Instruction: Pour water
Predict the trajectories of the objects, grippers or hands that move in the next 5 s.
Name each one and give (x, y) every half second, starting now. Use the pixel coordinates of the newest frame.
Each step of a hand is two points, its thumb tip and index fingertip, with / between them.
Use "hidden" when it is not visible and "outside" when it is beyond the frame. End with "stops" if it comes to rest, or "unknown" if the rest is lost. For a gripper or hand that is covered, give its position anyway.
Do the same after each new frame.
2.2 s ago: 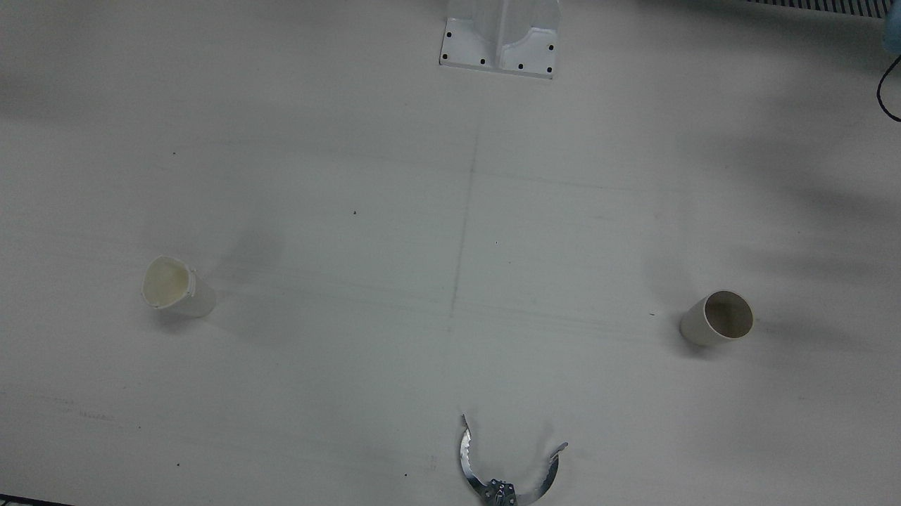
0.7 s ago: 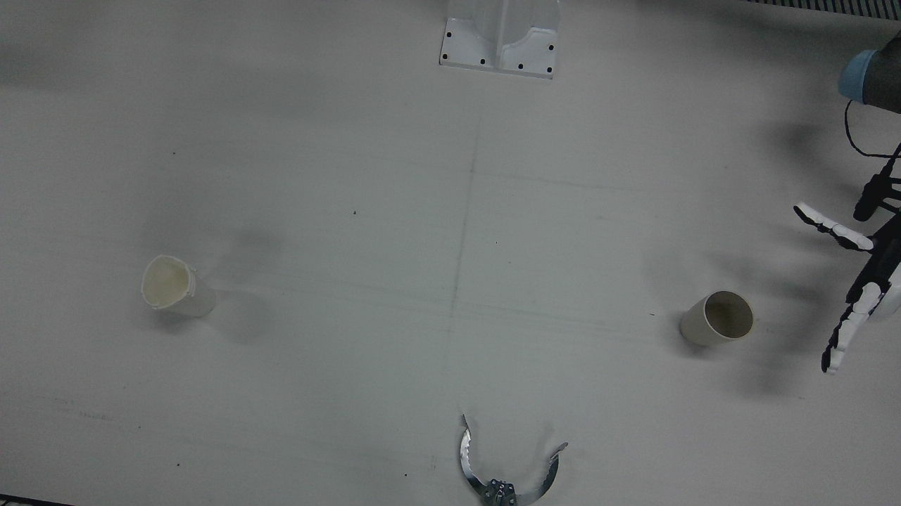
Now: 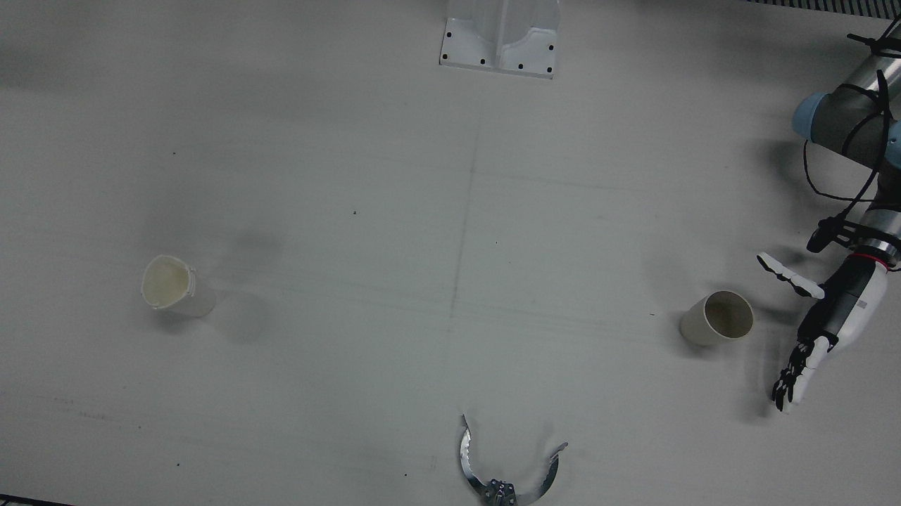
beige paper cup: (717, 319) (717, 319) (717, 319) (717, 319) (717, 319) (717, 319) (717, 319) (719, 317) (721, 314) (724, 308) (732, 296)
right robot hand: (759, 254)/(784, 409) (748, 253)/(775, 409) (737, 252)/(765, 408) (726, 252)/(755, 407) (717, 256)/(742, 402) (708, 260)/(729, 397) (700, 264)/(718, 387) (696, 269)/(709, 358) (692, 276)/(701, 331) (693, 284)/(703, 327) (701, 270)/(713, 316)

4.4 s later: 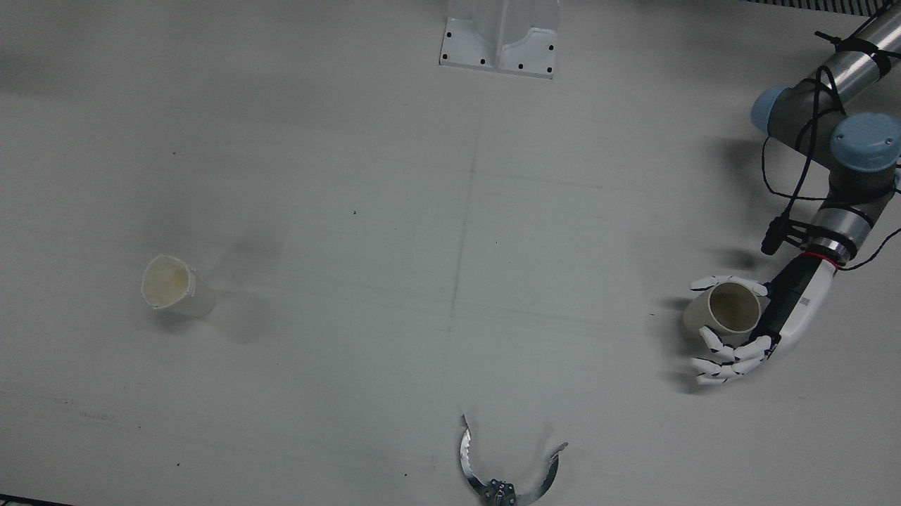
beige paper cup: (722, 311) (731, 298) (739, 286) (747, 279) (751, 279) (752, 280) (754, 281) stops
left robot hand: outside outside outside (82, 216)/(16, 333) (160, 236)/(52, 351) (187, 246)/(86, 358) (204, 248)/(117, 356) (218, 256)/(148, 349) (221, 272)/(172, 332) (222, 268)/(183, 317) (222, 263)/(195, 303)
right robot hand: (691, 287)/(701, 329) (700, 273)/(711, 318) (708, 259)/(721, 307) (716, 251)/(730, 300) (721, 251)/(734, 300) (721, 252)/(734, 301) (723, 253)/(736, 302) stops

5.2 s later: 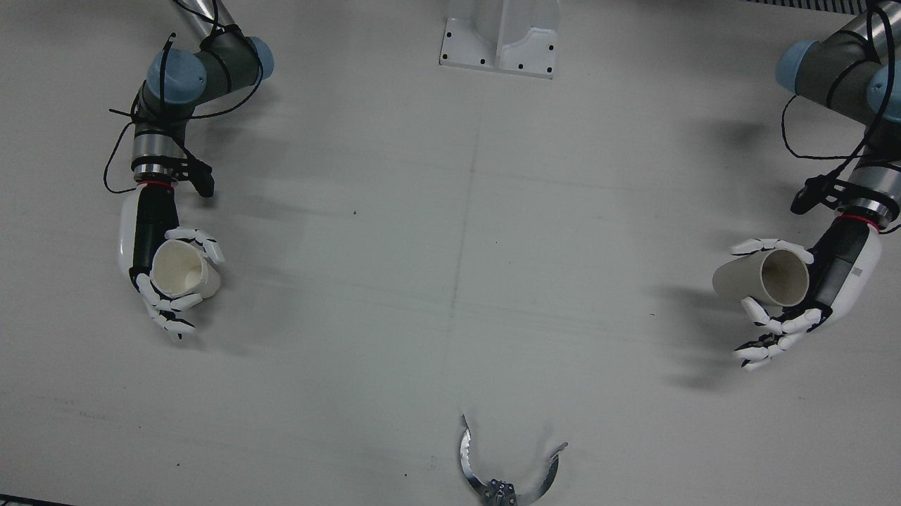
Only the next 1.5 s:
beige paper cup: (760, 278) (741, 268) (671, 240) (568, 201)
white translucent cup: (184, 271) (136, 260) (101, 248) (75, 236)
left robot hand: (222, 261)/(200, 297) (189, 242)/(149, 284) (155, 232)/(114, 267) (121, 227)/(88, 246)
right robot hand: (731, 252)/(743, 299) (711, 239)/(723, 289) (644, 210)/(649, 260) (545, 169)/(540, 218)

